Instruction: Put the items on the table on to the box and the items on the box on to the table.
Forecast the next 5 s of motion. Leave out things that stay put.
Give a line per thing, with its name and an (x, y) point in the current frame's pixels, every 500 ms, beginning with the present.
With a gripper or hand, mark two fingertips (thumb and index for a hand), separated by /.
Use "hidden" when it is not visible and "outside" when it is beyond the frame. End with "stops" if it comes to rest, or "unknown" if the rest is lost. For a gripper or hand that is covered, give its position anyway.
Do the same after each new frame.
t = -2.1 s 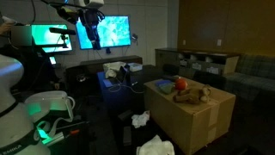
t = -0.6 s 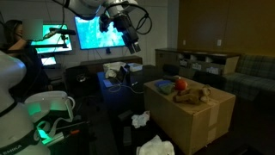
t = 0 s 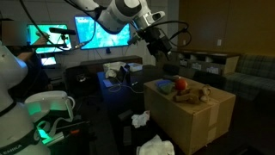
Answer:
brown teddy bear: (192, 95) (192, 95) (192, 95) (192, 95) (192, 95) (192, 95) (192, 94) (191, 97) (186, 110) (178, 133) (174, 149)
operator's hand: (44, 35)/(48, 37) (51, 43)/(55, 45) (57, 51)/(61, 52) (58, 55)/(62, 57) (57, 56)/(62, 59) (56, 54)/(59, 57) (47, 51)/(51, 53) (36, 49)/(40, 51) outside outside (20, 82)/(23, 85)
gripper: (171, 59)/(160, 61) (181, 68)/(170, 69) (190, 82)/(178, 79) (193, 90)/(181, 86) (198, 95)/(184, 91) (198, 97)/(187, 94) (194, 94)/(190, 93) (192, 93)/(189, 93) (186, 103)/(183, 102) (177, 130)/(175, 128) outside

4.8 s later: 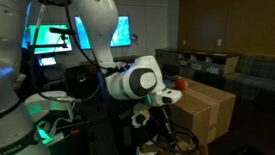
operator's hand: (19, 79)/(22, 82) (21, 87)/(25, 89) (23, 87)/(27, 89) (23, 81)/(27, 83) (31, 78)/(35, 81) (37, 78)/(41, 80) (37, 82)/(41, 84) (37, 86)/(42, 87) (37, 87)/(41, 89) (35, 83)/(40, 85) (32, 74)/(36, 76)
gripper: (173, 148)/(172, 145) outside outside outside outside/(174, 149) (172, 145)/(164, 134) (166, 145)/(158, 135) (161, 152)/(153, 141) outside/(153, 144) (160, 153)/(155, 147) (158, 152)/(156, 149)

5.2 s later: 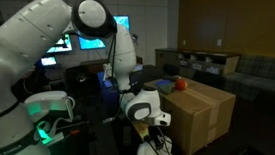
white towel: (155, 147) (152, 138) (159, 113) (170, 101) (181, 90) (185, 93) (190, 96) (192, 98) stops
operator's hand: (30, 69)/(34, 71) outside (40, 41)/(44, 43) (51, 47)/(56, 49) (62, 52)/(66, 54) (62, 50)/(66, 52) (62, 48)/(65, 50) (63, 48)/(66, 50) (65, 51)/(69, 53) (67, 53)/(71, 56) (69, 55)/(73, 57)
gripper: (157, 149)/(155, 147) (155, 135)/(153, 133) (162, 109)/(160, 108) (173, 85)/(171, 85) (185, 86)/(183, 86) (191, 95)/(189, 95) (197, 92)/(189, 91) (198, 77)/(187, 78) (189, 73)/(179, 74) (184, 78)/(174, 77) (184, 84)/(174, 83)

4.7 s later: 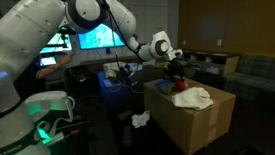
red plush radish with green leaves: (174, 86) (174, 87) (174, 86) (171, 84) (163, 82) (149, 90) (133, 107) (135, 118) (138, 130) (140, 135) (142, 138)
operator's hand: (68, 55)/(73, 57) (68, 55)/(72, 57) (63, 52)/(67, 54) outside outside (20, 52)/(25, 54) (26, 60)/(30, 62) (34, 74)/(38, 76) (37, 76)/(41, 78) (38, 77)/(43, 79) (35, 75)/(39, 78)
gripper: (183, 81)/(174, 80) (184, 86)/(175, 85) (183, 86)/(179, 86) (181, 83)/(179, 82) (172, 80)/(170, 79) (157, 88)/(156, 88) (143, 105)/(141, 105) (143, 119)/(141, 118) (145, 131)/(144, 130) (148, 134)/(147, 132) (149, 139)/(147, 135)

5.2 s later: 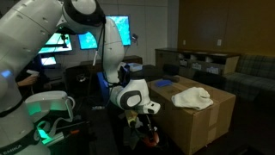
operator's hand: (34, 75)/(38, 77) (31, 68)/(35, 71) (30, 68)/(34, 71) (32, 74)/(37, 76) (33, 77)/(37, 79) (33, 79)/(38, 80) (34, 80)/(39, 81) (35, 79)/(39, 81) (37, 79)/(41, 81) (37, 81)/(41, 83) (37, 83)/(41, 84)
gripper: (151, 141)/(148, 135) (154, 136)/(148, 128) (141, 124)/(133, 117) (129, 123)/(121, 116) (126, 129)/(118, 122) (125, 131)/(117, 124) (126, 132)/(117, 126) (127, 133)/(119, 126) (130, 131)/(120, 125) (132, 132)/(121, 127) (132, 134)/(120, 130)

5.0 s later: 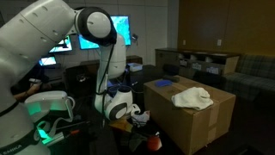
dark grey block: (125, 136) (125, 137) (125, 137) (125, 133) (123, 123) (127, 107) (136, 91) (148, 82) (161, 83) (171, 88) (173, 90)
operator's hand: (37, 83)/(41, 84) (37, 82)/(41, 84) (37, 78)/(41, 80) (34, 69)/(38, 72) (33, 61)/(37, 63) (36, 51)/(40, 53) (43, 48)/(47, 49) (57, 48)/(62, 50) (67, 53)/(71, 55) (69, 56)/(73, 58) (68, 56)/(73, 58)
gripper: (132, 134)/(120, 130) (132, 136)/(121, 132) (131, 135)/(124, 133) (131, 131)/(123, 129) (129, 123)/(122, 121) (135, 108)/(128, 106) (144, 89)/(138, 88) (157, 79)/(150, 79) (171, 82)/(164, 81) (180, 86)/(173, 86) (181, 88)/(175, 88)

